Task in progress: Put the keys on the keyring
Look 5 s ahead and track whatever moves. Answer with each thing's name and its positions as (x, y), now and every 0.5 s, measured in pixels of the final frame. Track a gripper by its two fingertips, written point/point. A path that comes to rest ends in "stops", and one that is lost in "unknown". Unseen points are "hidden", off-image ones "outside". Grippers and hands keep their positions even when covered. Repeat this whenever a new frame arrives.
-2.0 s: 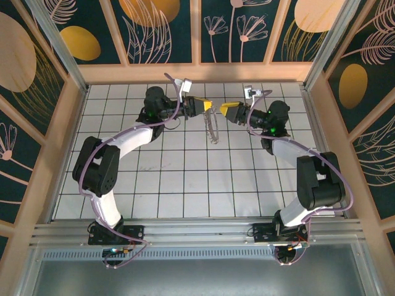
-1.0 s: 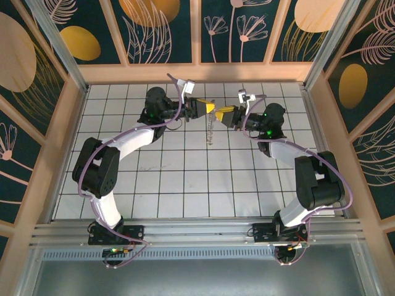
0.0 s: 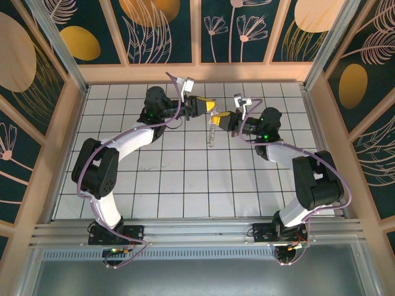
large metal keyring: (212, 123) (209, 121) (202, 116) (209, 121) stops
robot's right gripper: (213, 118)/(213, 118) (211, 116)/(211, 116) (207, 114)/(207, 114) (212, 115)/(213, 115) (220, 116)/(221, 114) (225, 99)/(227, 97) (215, 101)/(217, 100) (216, 102)/(218, 100) (218, 100)/(220, 98) (217, 100)/(218, 98) (216, 99)/(216, 99)

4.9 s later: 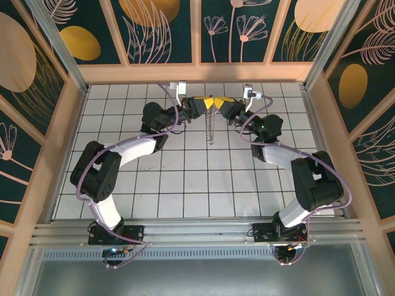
robot's left gripper: (213, 100)/(213, 100) (211, 99)/(213, 102) (200, 85)/(204, 89) (207, 95)/(209, 98) (211, 98)/(213, 101) (213, 98)/(214, 99) (214, 98)/(214, 98) (215, 100)/(215, 101) stops
robot's right gripper: (216, 99)/(216, 99) (216, 99)/(216, 99) (219, 95)/(219, 95) (218, 96)/(218, 96) (216, 95)/(216, 95) (215, 96)/(215, 96) (217, 95)/(217, 94) (224, 102)/(225, 99) (220, 109)/(220, 105) (219, 114)/(219, 111) (219, 114)/(219, 114)

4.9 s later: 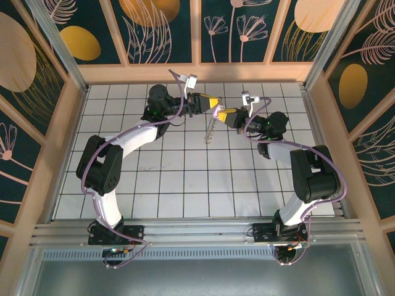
robot's left gripper: (217, 101)/(217, 101) (216, 101)/(216, 101) (213, 100)/(213, 100) (212, 98)/(212, 98) (212, 97)/(212, 97) (212, 95)/(212, 95) (211, 95)/(211, 95) (213, 96)/(213, 96) stops
robot's right gripper: (219, 114)/(219, 113) (213, 117)/(213, 117) (210, 114)/(210, 114) (209, 113)/(209, 113) (209, 111)/(209, 111) (215, 114)/(216, 112) (230, 107)/(233, 104) (224, 97)/(226, 96) (219, 98)/(221, 97) stops

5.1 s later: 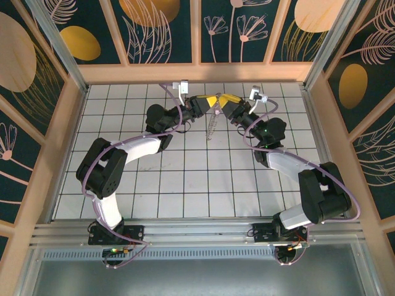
large metal keyring: (214, 117) (214, 119) (210, 121) (212, 121) (214, 122) (215, 122) (216, 123) (215, 123) (214, 123) (214, 123) (217, 125)
robot's left gripper: (215, 98)/(215, 98) (216, 98)/(216, 98) (215, 96)/(215, 96) (217, 97)/(218, 99) (218, 97)/(219, 98) (217, 99)/(217, 99) (217, 100)/(218, 100) (217, 101)/(218, 101) (217, 103)/(218, 103) (218, 103)/(218, 103) (218, 107)/(218, 107)
robot's right gripper: (221, 97)/(223, 95) (219, 98)/(220, 96) (218, 96)/(218, 96) (219, 98)/(219, 98) (219, 100)/(219, 100) (219, 101)/(219, 101) (219, 102)/(219, 102) (219, 102)/(220, 102) (220, 103)/(220, 103) (220, 103)/(220, 103) (231, 97)/(233, 94)

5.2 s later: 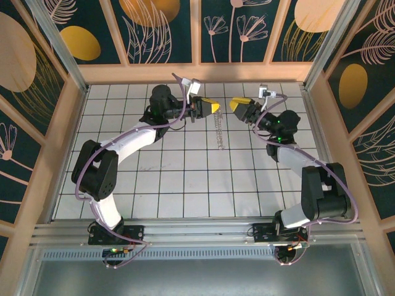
large metal keyring: (218, 126) (218, 125) (215, 123) stops
robot's left gripper: (218, 105)/(218, 105) (219, 103)/(219, 103) (219, 103)/(219, 103) (218, 102)/(218, 102) (218, 102)/(218, 102) (216, 101)/(216, 101) (215, 99)/(215, 99) stops
robot's right gripper: (231, 102)/(233, 99) (228, 113)/(230, 108) (220, 114)/(220, 110) (218, 115)/(218, 115) (214, 115)/(214, 114) (223, 119)/(226, 115) (229, 103)/(231, 101) (220, 99)/(222, 97) (219, 97)/(219, 97) (218, 97)/(218, 97) (221, 95)/(221, 95)

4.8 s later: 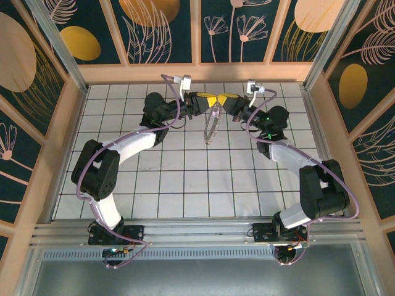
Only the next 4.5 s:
pink key: (215, 113) (215, 113) (215, 114) (215, 118) (215, 116) (215, 115) (216, 117) (218, 120) stops
robot's left gripper: (215, 97)/(216, 99) (216, 96)/(217, 99) (217, 99)/(217, 100) (216, 101)/(217, 102) (216, 103)/(216, 103) (216, 101)/(217, 101) (217, 102)/(217, 102) (218, 102)/(218, 104) (218, 103)/(218, 105) (219, 108)/(219, 108)

